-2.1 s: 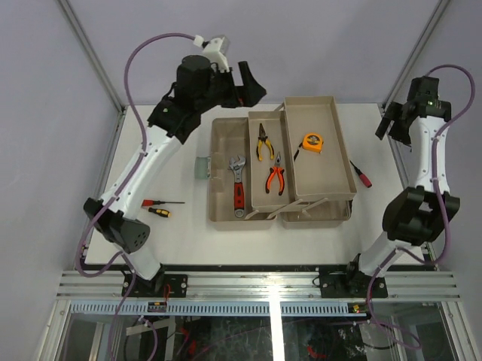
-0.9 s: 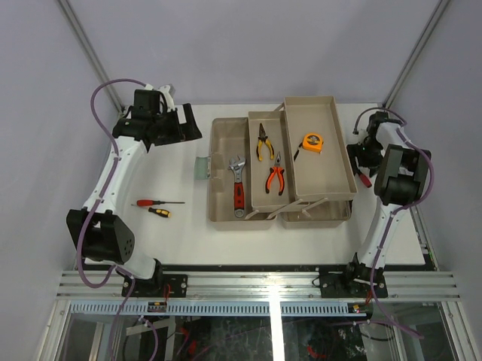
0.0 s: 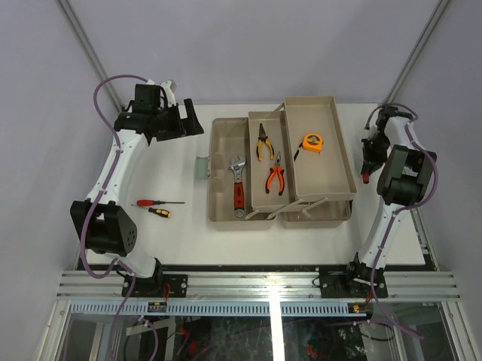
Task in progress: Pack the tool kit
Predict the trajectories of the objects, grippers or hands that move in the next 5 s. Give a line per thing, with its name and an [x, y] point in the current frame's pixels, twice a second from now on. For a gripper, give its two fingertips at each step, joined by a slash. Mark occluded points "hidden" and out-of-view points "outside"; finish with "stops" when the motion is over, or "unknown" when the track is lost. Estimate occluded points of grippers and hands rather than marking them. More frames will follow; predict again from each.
pink-handled screwdriver: [366, 170] [368, 138] [352, 138] [336, 138] [333, 140] stops
black and yellow screwdriver: [350, 199] [350, 199] [350, 199] [350, 199] [350, 199] [350, 199] [350, 199] [350, 199] [350, 199] [354, 205] [394, 138]
robot's right gripper: [365, 174]/[366, 174] [382, 110]/[384, 110] [331, 122]/[334, 123] [331, 141]/[335, 141] [323, 141]/[339, 141] [356, 121]/[379, 125] [366, 192]/[385, 201] [355, 197]/[371, 206] [345, 204]/[357, 212] [349, 209]/[349, 209] [392, 140]/[394, 141]

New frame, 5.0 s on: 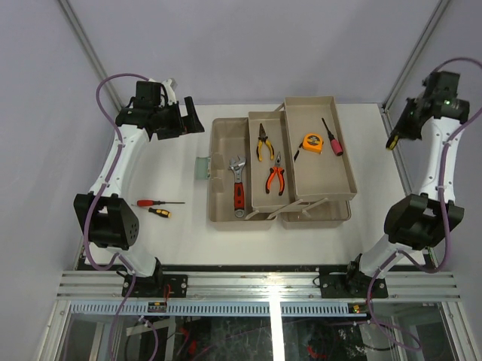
black and yellow screwdriver: [397, 134] [378, 114] [358, 130] [337, 145] [328, 152] stops
long red-handled screwdriver: [157, 202] [157, 202] [157, 202] [157, 202] [157, 202] [157, 202] [157, 202] [157, 202] [157, 199] [154, 165] [214, 98]
black and yellow screwdriver: [154, 211] [154, 211] [154, 211] [154, 211] [154, 211] [154, 211] [154, 211] [154, 211] [157, 208] [163, 202] [165, 198]
robot's left gripper: [179, 134]/[202, 129] [179, 134]/[202, 129] [179, 135]/[202, 129] [178, 137]/[201, 132] [148, 169]/[171, 157] [139, 208]/[153, 186] [139, 210]/[148, 192] [140, 206]/[148, 192] [145, 199]/[147, 195] [141, 165]/[144, 162] [201, 80]/[203, 77]
robot's right gripper: [394, 135]/[396, 136] [332, 127]/[335, 127] [325, 150]/[328, 150] [324, 155]/[335, 154] [314, 135]/[332, 134] [314, 128]/[334, 127] [315, 129]/[334, 129] [315, 130]/[334, 130] [316, 132]/[334, 132] [316, 137]/[335, 137] [328, 130]/[353, 131]

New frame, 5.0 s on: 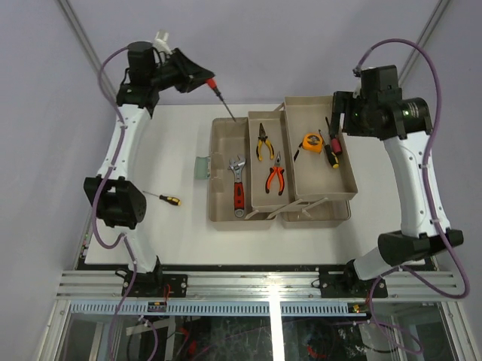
long red-handled screwdriver: [218, 94] [274, 132] [308, 156] [310, 156] [320, 159] stops
black and yellow screwdriver: [165, 198] hidden hidden hidden [165, 198] [165, 198] [165, 198] [165, 198] [165, 198] [165, 198] [174, 165]
robot's left gripper: [210, 77]/[212, 74] [299, 120]/[301, 118] [306, 136]/[309, 135] [293, 130]/[312, 124] [176, 92]/[195, 76] [164, 178]/[174, 159] [166, 192]/[173, 174] [167, 202]/[174, 186] [169, 205]/[173, 195] [171, 204]/[174, 198] [173, 197]/[175, 194]
robot's right gripper: [331, 129]/[357, 130] [341, 128]/[369, 132] [345, 138]/[373, 142] [344, 141]/[371, 146] [341, 140]/[368, 144] [336, 143]/[363, 146] stops

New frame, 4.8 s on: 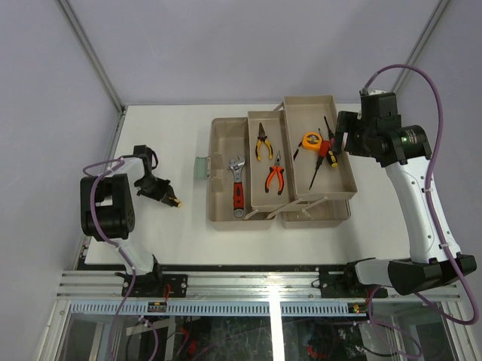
black and yellow screwdriver: [166, 199] [189, 100] [276, 113] [298, 139] [302, 150] [306, 156] stops
robot's left gripper: [173, 203]/[174, 201] [184, 112]/[187, 109] [290, 122]/[294, 121] [295, 153]/[299, 152] [301, 160]/[305, 159] [299, 158]/[310, 155] [218, 94]/[233, 89] [196, 133]/[213, 129] [198, 143]/[209, 141] [204, 149]/[208, 149] [205, 152]/[209, 152]
robot's right gripper: [335, 145]/[362, 148] [339, 144]/[366, 148] [359, 138]/[388, 145] [364, 142]/[393, 150] [365, 147]/[395, 156] [366, 147]/[395, 156] [380, 150]/[413, 162] [383, 157]/[412, 169] [362, 186]/[388, 196] [343, 191]/[362, 200] [336, 192]/[344, 197]

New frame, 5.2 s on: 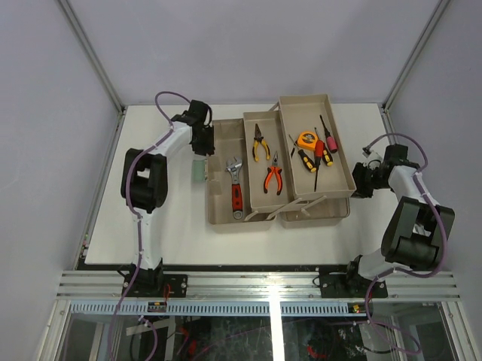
pink-handled screwdriver: [329, 138] [328, 138] [321, 137] [314, 135] hidden hidden hidden [249, 133] [248, 141] hidden hidden
black and yellow screwdriver: [324, 150] [322, 151] [315, 149] [308, 147] hidden hidden hidden hidden [247, 153] hidden hidden
long red-handled screwdriver: [317, 161] [314, 162] [307, 160] [300, 159] [288, 156] [272, 153] [260, 156] [248, 158] [244, 166] stops
black and yellow screwdriver: [304, 156] [300, 156] [293, 154] [286, 153] [274, 150] [257, 147] hidden hidden [228, 165] hidden hidden
beige cantilever toolbox: [279, 165] [280, 165] [282, 163] [284, 160] [279, 157] [267, 152] [257, 149] [247, 150] [240, 152] [235, 158] [233, 161]
robot's left gripper: [207, 155]/[212, 155] [199, 149]/[221, 146] [189, 130]/[212, 124] [184, 135]/[206, 126] [184, 137]/[205, 128] [185, 138]/[206, 129] [171, 140]/[190, 126] [161, 142]/[178, 127] [160, 145]/[177, 129] [140, 147]/[158, 130] [155, 173]/[170, 155]
robot's right gripper: [338, 193]/[339, 193] [348, 190]/[348, 190] [357, 172]/[357, 172] [353, 170]/[353, 170] [346, 159]/[346, 159] [317, 136]/[317, 136] [294, 135]/[294, 135] [266, 144]/[266, 144] [227, 177]/[234, 162] [190, 181]/[211, 159] [244, 119]/[270, 110]

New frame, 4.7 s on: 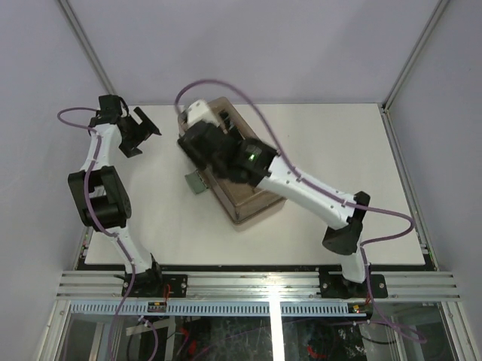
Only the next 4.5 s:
robot's left gripper: [141, 151]/[159, 134] [168, 192]/[181, 172] [189, 192]/[192, 173] [203, 183]/[204, 165] [202, 177]/[204, 162] [203, 182]/[206, 167] [207, 179]/[209, 165] [208, 181]/[210, 168] [208, 179]/[210, 166] [208, 183]/[211, 171]
robot's right gripper: [203, 150]/[228, 133] [239, 132]/[263, 121] [226, 142]/[247, 133] [226, 145]/[246, 136] [226, 146]/[246, 138] stops

